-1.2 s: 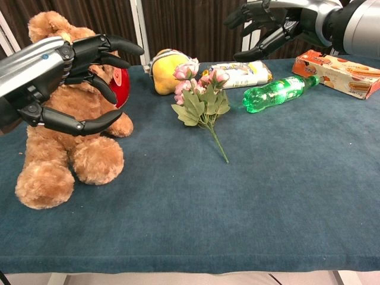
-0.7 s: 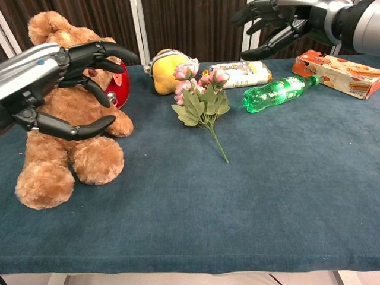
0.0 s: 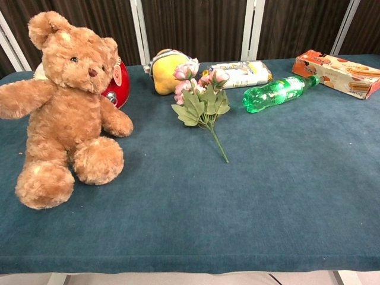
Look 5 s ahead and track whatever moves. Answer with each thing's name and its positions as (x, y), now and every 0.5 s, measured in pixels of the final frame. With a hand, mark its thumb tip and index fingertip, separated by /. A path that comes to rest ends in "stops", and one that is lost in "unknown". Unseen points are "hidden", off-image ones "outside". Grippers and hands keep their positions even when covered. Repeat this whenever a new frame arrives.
left robot hand: outside outside outside (21, 117)/(16, 84) (32, 112)/(27, 83) (25, 113)/(15, 80) (18, 111)/(9, 84) (19, 110)/(10, 80) (23, 107)/(14, 77) (25, 107)/(16, 76) (27, 116)/(22, 84)

